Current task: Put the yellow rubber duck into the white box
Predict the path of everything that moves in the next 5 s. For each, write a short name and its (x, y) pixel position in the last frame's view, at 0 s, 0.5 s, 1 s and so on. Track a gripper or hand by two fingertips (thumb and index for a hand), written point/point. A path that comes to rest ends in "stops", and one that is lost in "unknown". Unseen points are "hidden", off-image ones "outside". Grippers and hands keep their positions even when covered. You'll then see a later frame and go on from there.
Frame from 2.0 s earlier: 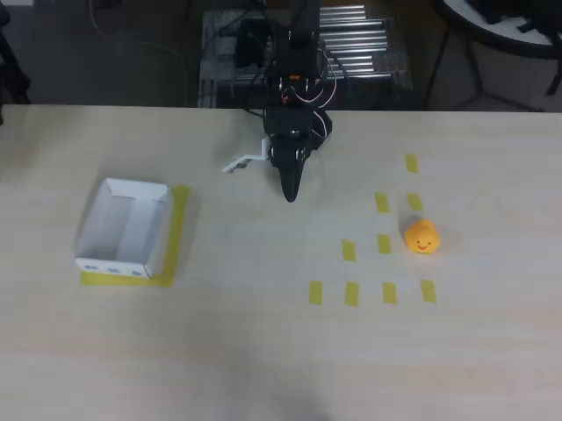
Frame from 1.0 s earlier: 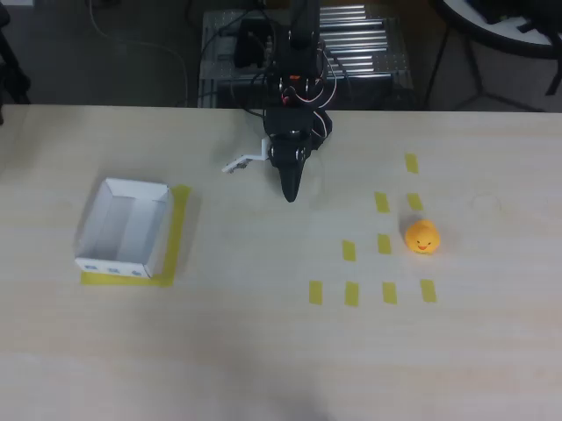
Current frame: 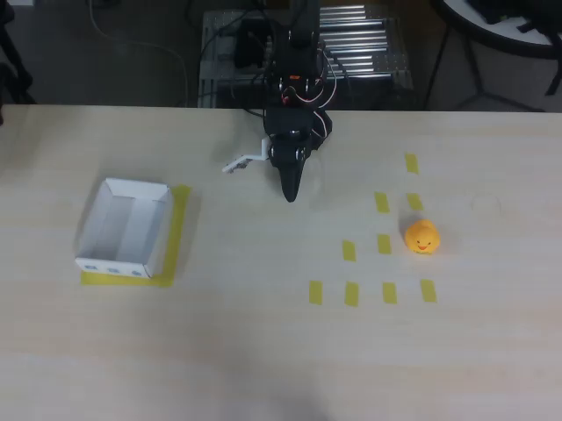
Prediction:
operator's hand: outside outside outside outside outside outside (1, 203)/(8, 198) (5, 210)/(20, 202) (13, 217)/(34, 210) (16, 225)/(31, 217) (17, 234)/(24, 224)
gripper: (292, 202)/(292, 202) (294, 202)/(294, 202) (301, 199)/(301, 199) (323, 175)/(323, 175) (351, 174)/(368, 179) (360, 173)/(418, 195) (382, 206)/(439, 234) (392, 222)/(449, 252) (395, 222)/(451, 250) (401, 227)/(456, 254) (399, 233)/(444, 258)

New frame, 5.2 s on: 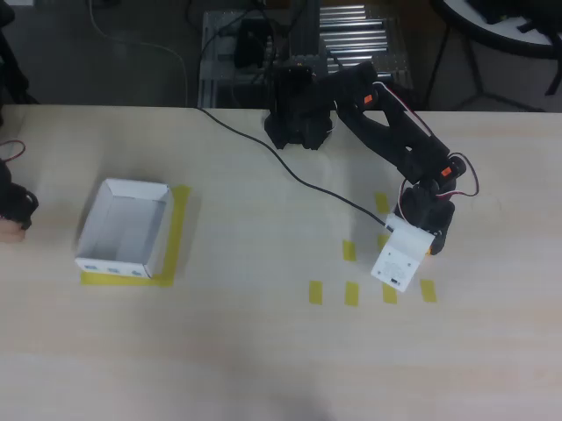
yellow rubber duck: (421, 238) hidden hidden (356, 200) (282, 179) (206, 177) (150, 187) (124, 207) (118, 217) (120, 223) (113, 234)
gripper: (405, 241)/(428, 253) (409, 241)/(421, 248) (399, 234)/(408, 240) (351, 209)/(357, 214) (281, 191)/(283, 195) (204, 190)/(201, 192) (143, 196)/(137, 198) (114, 211)/(107, 214) (113, 222)/(107, 225) (115, 226)/(109, 230) (107, 228)/(102, 232)

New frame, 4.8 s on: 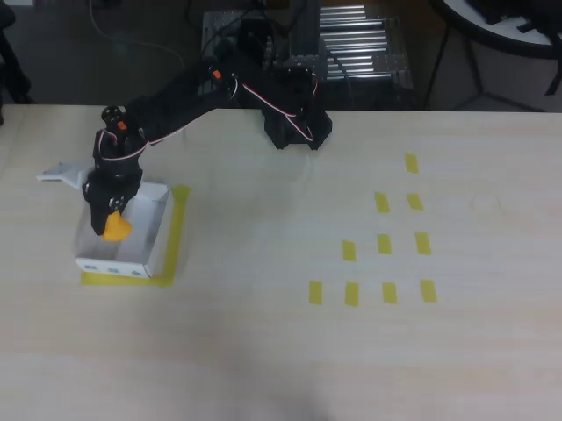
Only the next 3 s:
yellow rubber duck: (115, 225) (110, 246) stops
gripper: (108, 228)/(102, 232) (108, 229)/(95, 239) (113, 231)/(103, 240) (149, 181)/(149, 181) (282, 158)/(282, 158) (302, 198)/(302, 198) (300, 201)/(300, 201)

